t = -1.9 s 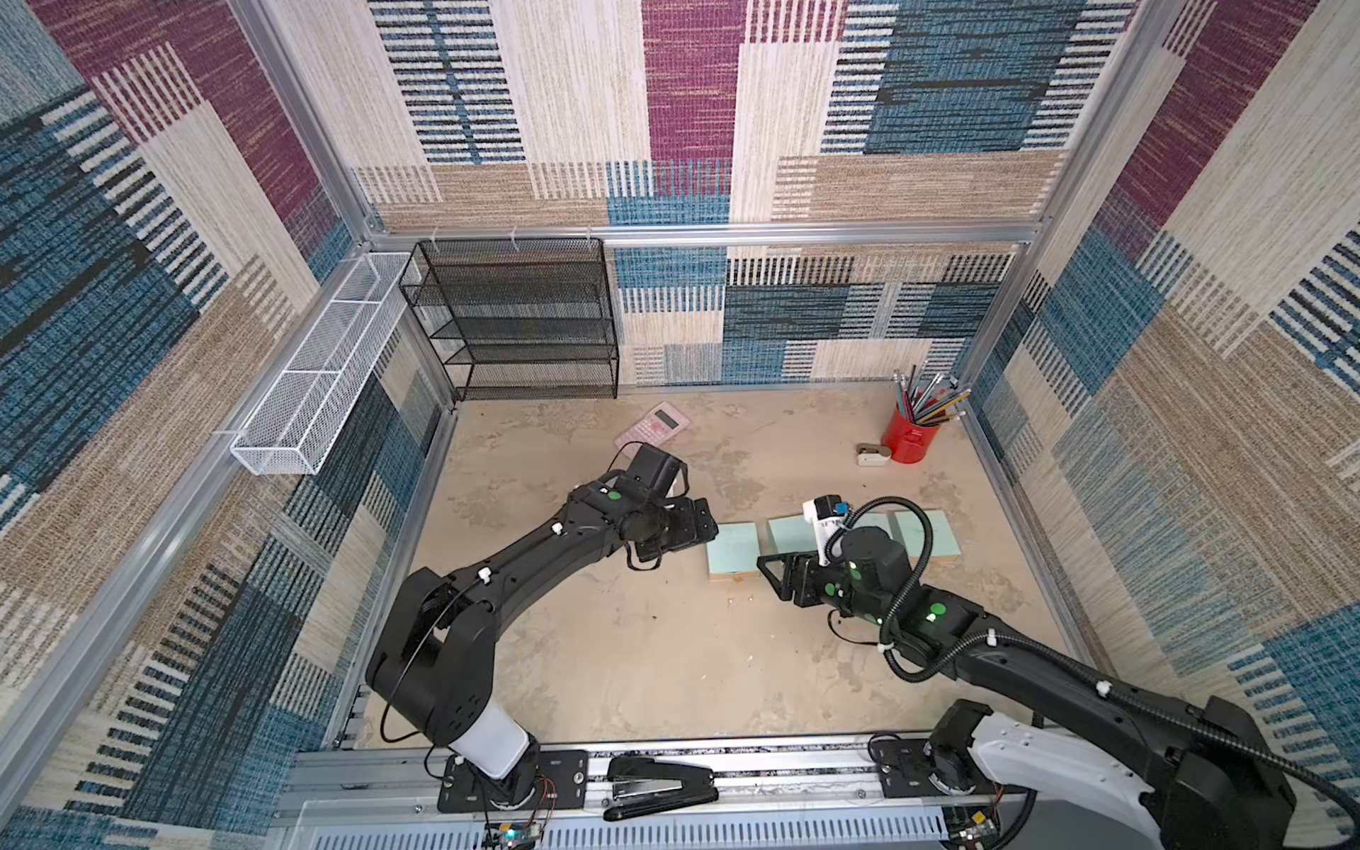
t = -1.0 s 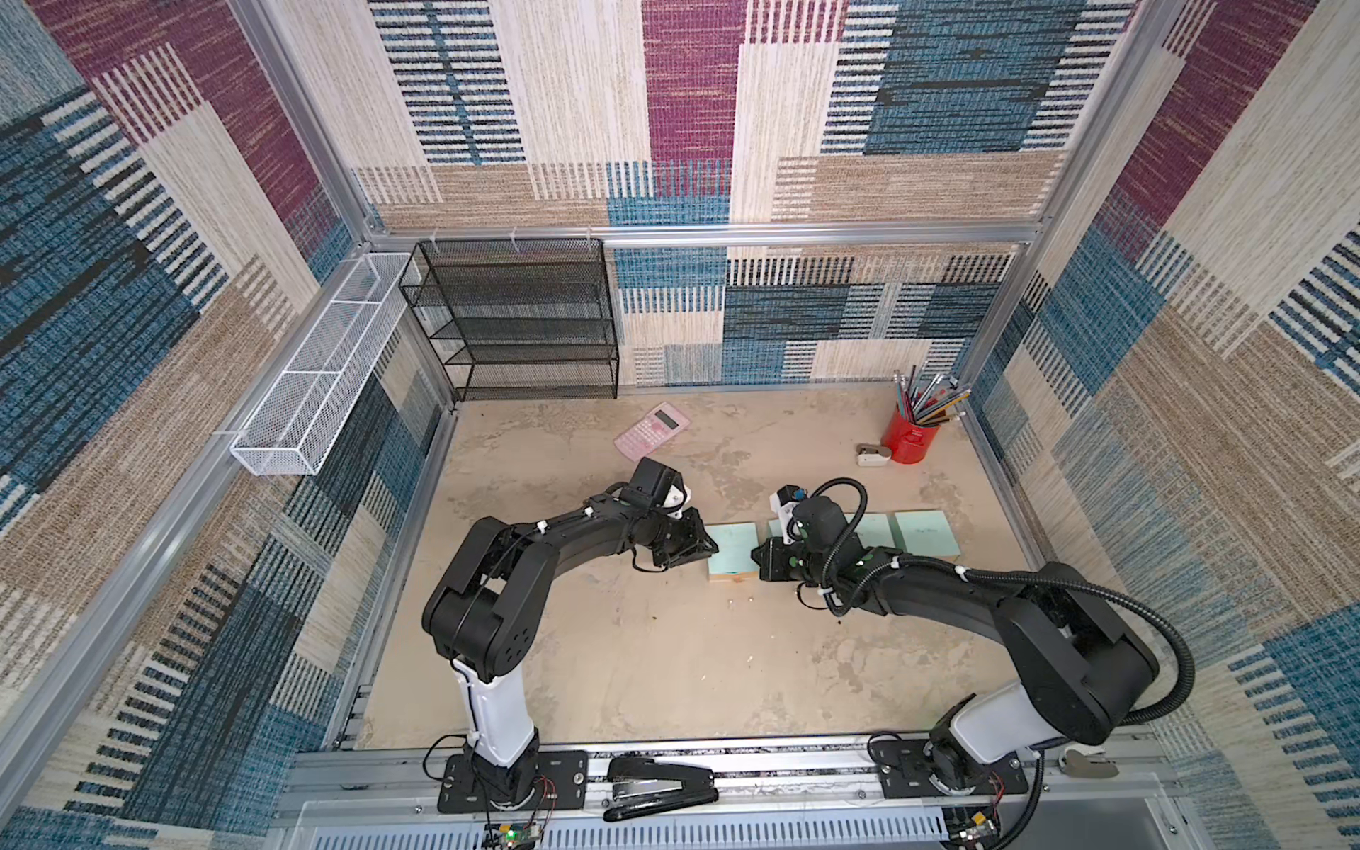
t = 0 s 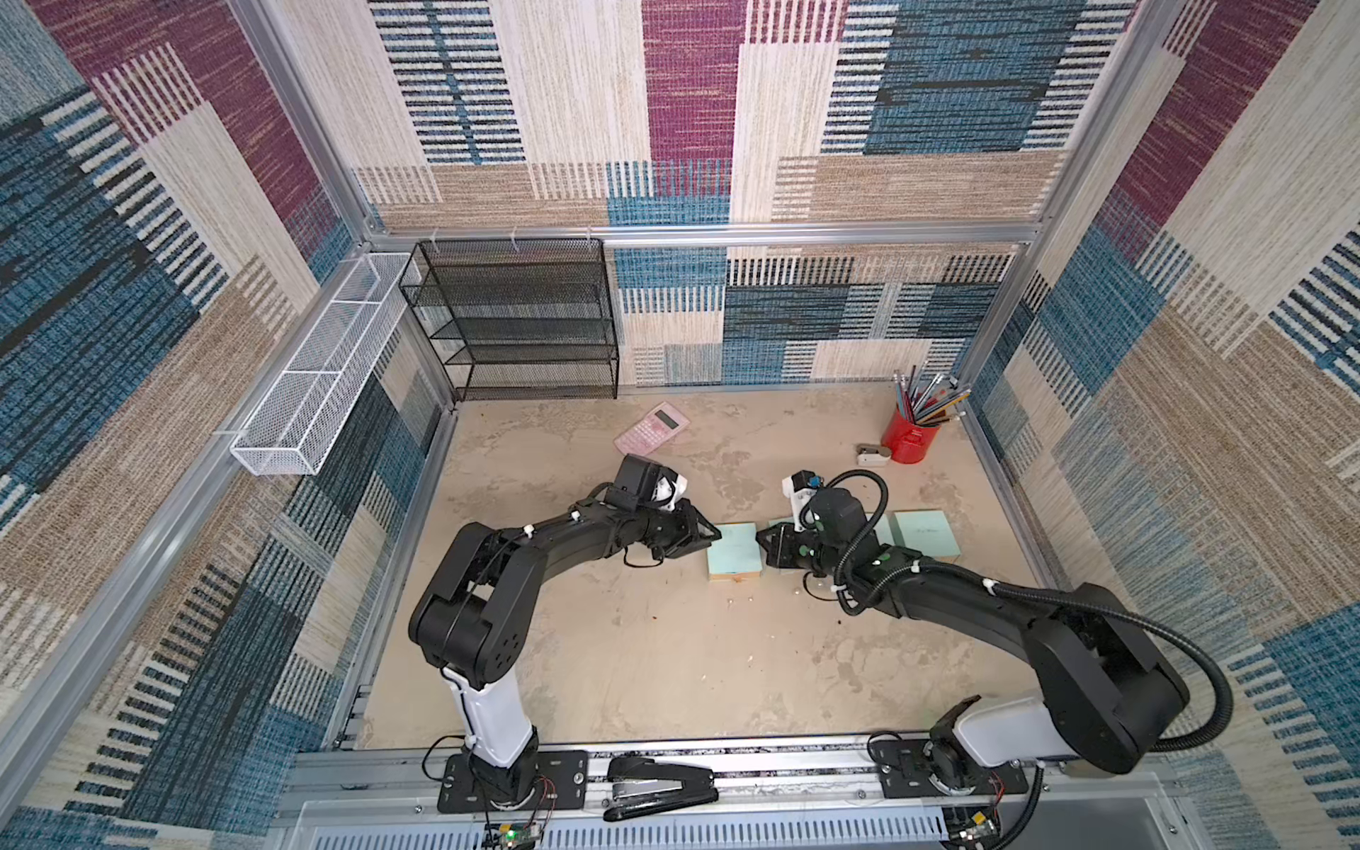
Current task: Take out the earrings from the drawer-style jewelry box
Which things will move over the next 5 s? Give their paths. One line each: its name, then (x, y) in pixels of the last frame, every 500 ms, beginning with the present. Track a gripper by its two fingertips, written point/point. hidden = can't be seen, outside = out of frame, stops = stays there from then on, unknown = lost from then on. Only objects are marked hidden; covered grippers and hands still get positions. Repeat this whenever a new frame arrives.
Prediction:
robot's left gripper: (712, 542)/(721, 535) (712, 502)/(744, 486) (722, 506)/(754, 491) (726, 513)/(756, 497) (728, 517)/(758, 502) (732, 518)/(762, 505) stops
robot's right gripper: (756, 537)/(757, 537) (747, 591)/(748, 591) (739, 588)/(741, 588) (735, 580)/(736, 580) (737, 574)/(739, 574) (737, 574)/(739, 575) (739, 572)/(741, 573) stops

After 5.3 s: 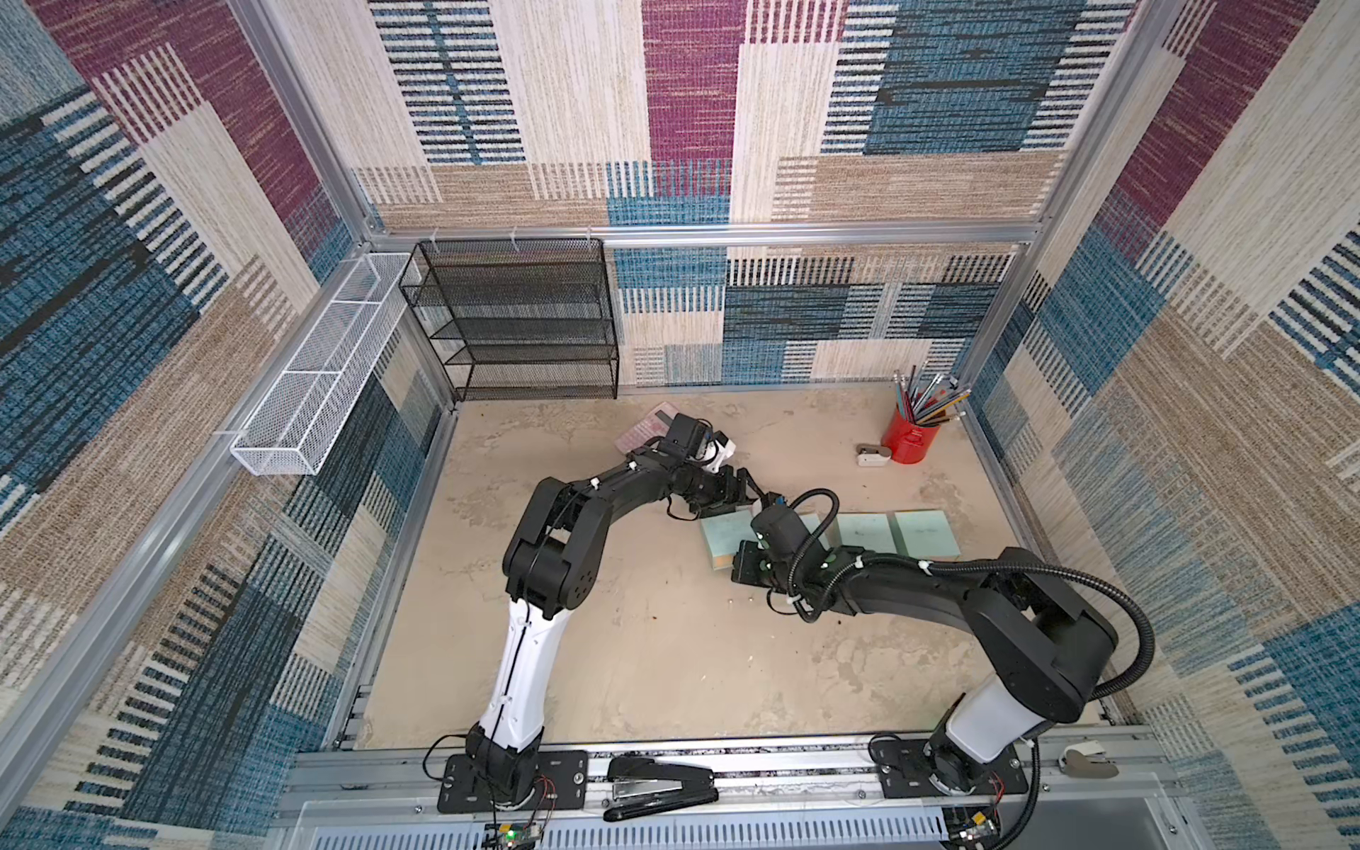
robot's left gripper: (738, 513)/(767, 502) (736, 518)/(765, 507) (738, 514)/(765, 500) (738, 514)/(764, 498) (729, 502)/(753, 485) (735, 506)/(759, 488) (743, 508)/(767, 492) (748, 509)/(772, 492) (684, 536)/(718, 516) (690, 552)/(728, 532) (684, 546)/(724, 528)
robot's right gripper: (735, 558)/(736, 558) (732, 565)/(737, 566) (723, 559)/(734, 561) (713, 565)/(727, 567) (701, 560)/(724, 563) (722, 521)/(763, 526) (749, 529)/(791, 535) (755, 535)/(797, 542) stops

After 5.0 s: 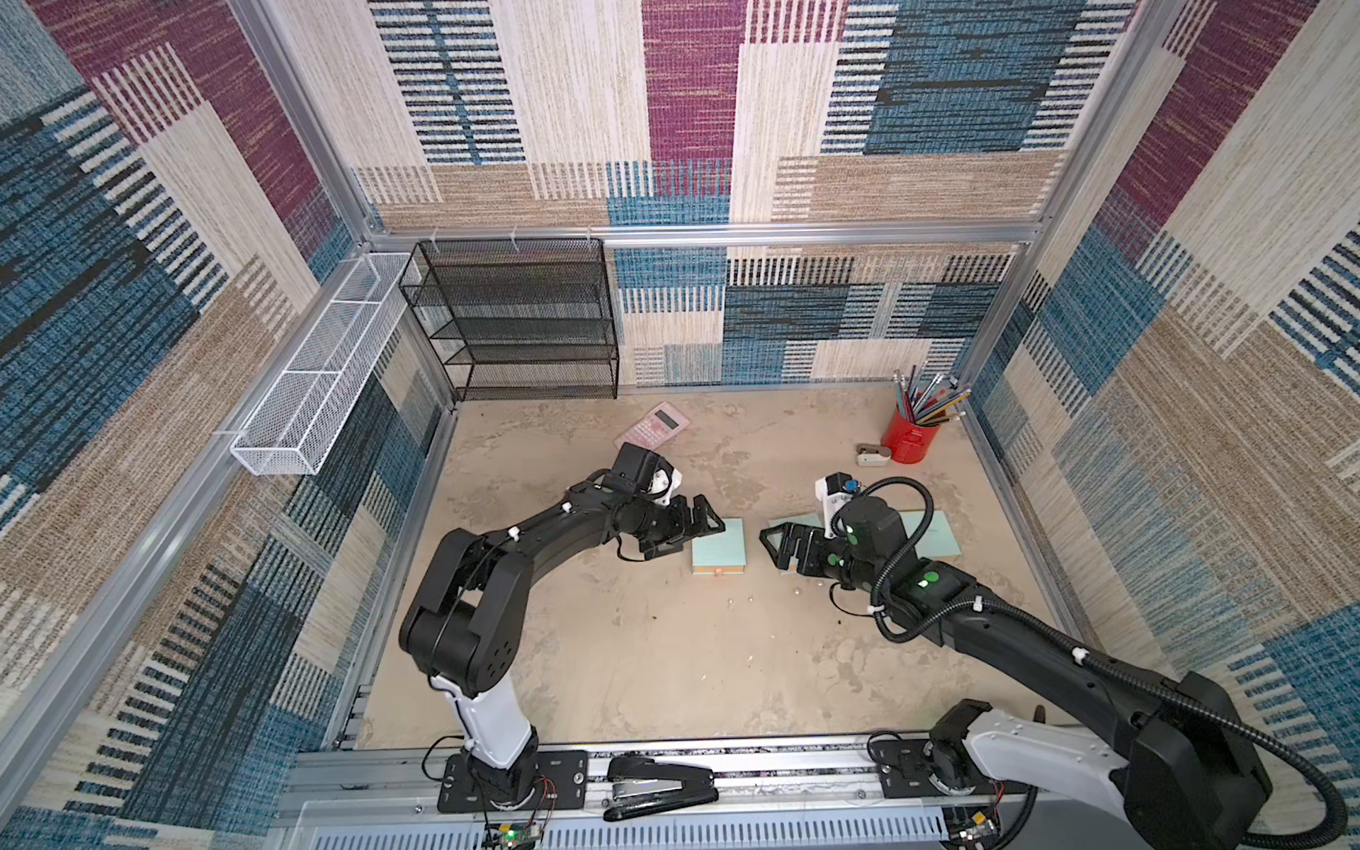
robot's left gripper: (684, 546)/(724, 528) (567, 508)/(622, 492) (468, 549)/(525, 520) (484, 539)/(539, 525) (493, 520)/(547, 509) (500, 512)/(553, 504) stops
robot's right gripper: (762, 534)/(805, 540) (845, 472)/(901, 482) (912, 481)/(969, 501) (910, 501)/(964, 516) (893, 488)/(946, 492) (875, 512)/(926, 507) (871, 497)/(923, 490) stops

